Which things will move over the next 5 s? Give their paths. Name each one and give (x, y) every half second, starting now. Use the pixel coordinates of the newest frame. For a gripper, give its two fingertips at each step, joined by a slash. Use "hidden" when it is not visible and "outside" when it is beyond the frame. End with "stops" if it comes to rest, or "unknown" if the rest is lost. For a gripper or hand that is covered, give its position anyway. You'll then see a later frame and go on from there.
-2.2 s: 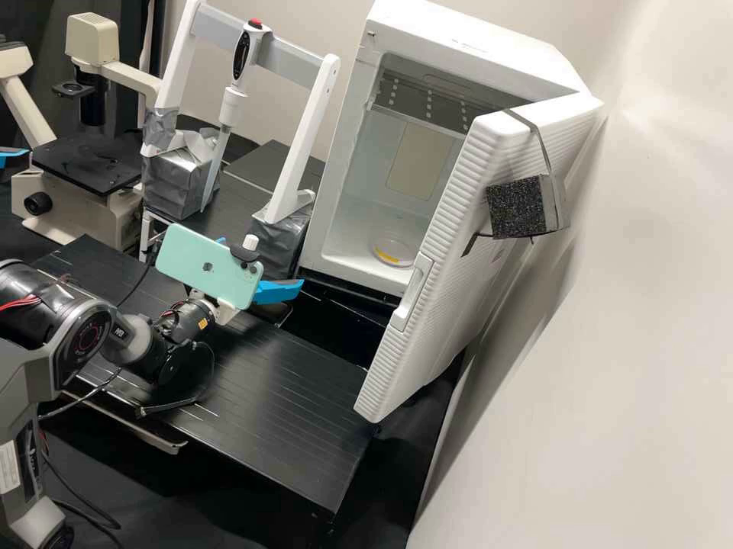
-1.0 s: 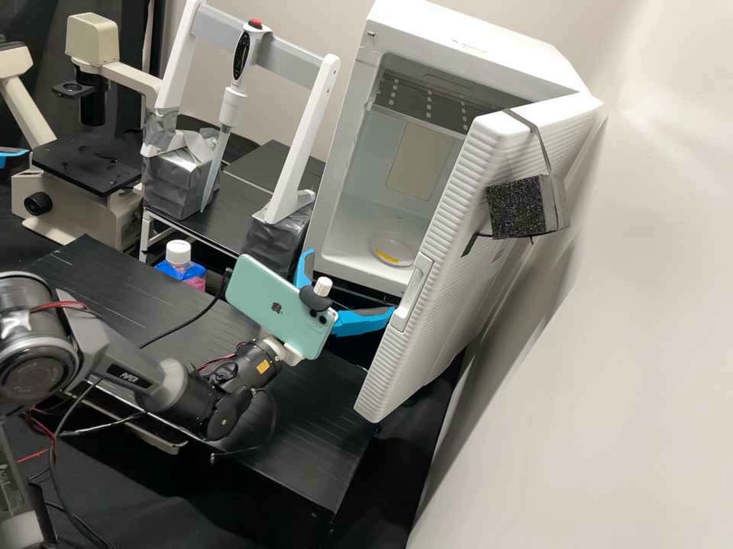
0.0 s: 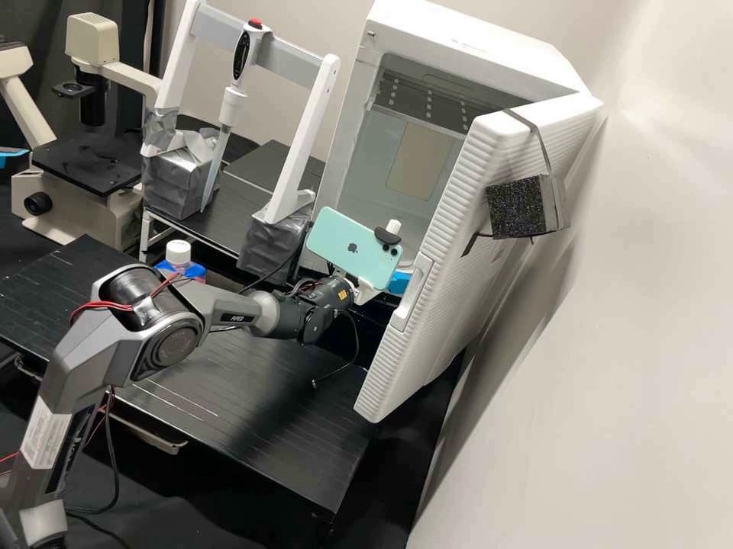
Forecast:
clear petri dish with yellow label: (393, 250) (393, 250) (393, 250) (393, 250) (393, 250) (393, 250) (388, 255) (373, 267) (354, 280) (222, 237) hidden
robot's right gripper: (437, 281)/(367, 235) (437, 273)/(367, 233) (420, 260)/(381, 236) (418, 263)/(378, 237) (419, 263)/(380, 237) (419, 263)/(380, 237) (415, 266)/(375, 241) (418, 279)/(376, 250) (381, 294)/(335, 262) (252, 238)/(193, 221) (163, 189)/(98, 186)

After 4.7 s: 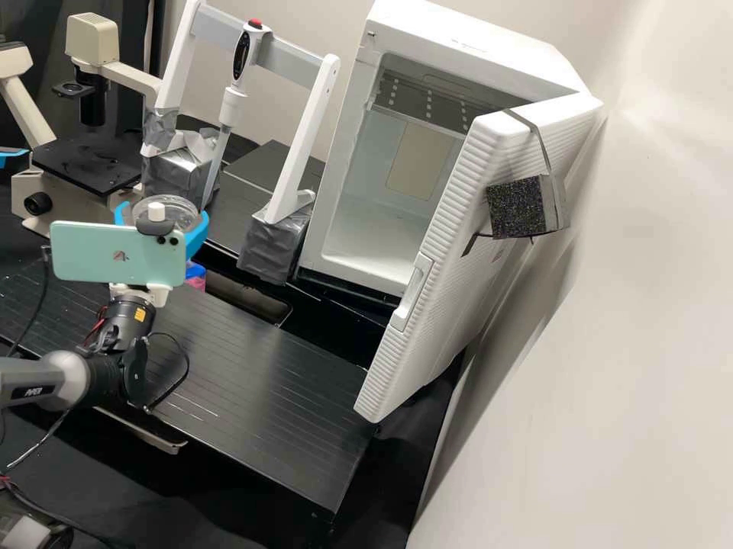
robot's right gripper: (205, 218)/(142, 209) (149, 170)/(85, 169) (119, 140)/(58, 146) (103, 134)/(45, 140) (114, 136)/(60, 141) (129, 133)/(76, 134) (124, 138)/(71, 136) (126, 140)/(74, 136) (119, 142)/(68, 138) (138, 148)/(51, 140) (141, 154)/(54, 146)

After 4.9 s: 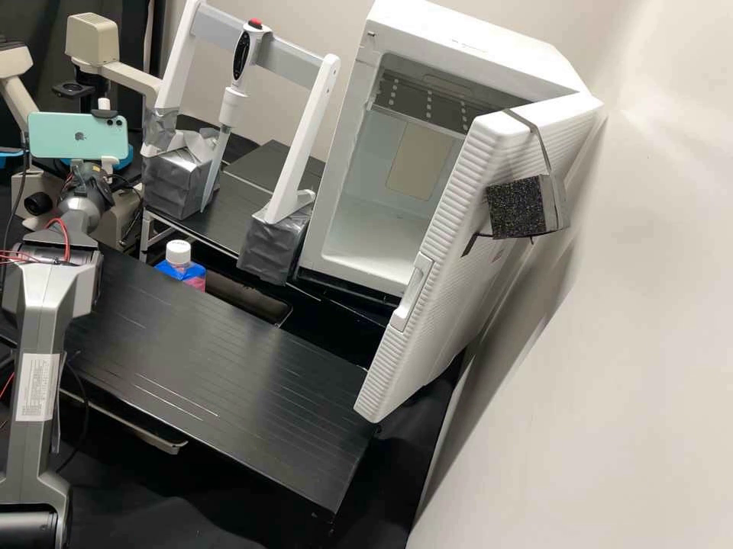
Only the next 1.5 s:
robot's right gripper: (140, 154)/(53, 146) (142, 150)/(52, 147) (125, 117)/(25, 118) (195, 140)/(90, 127)

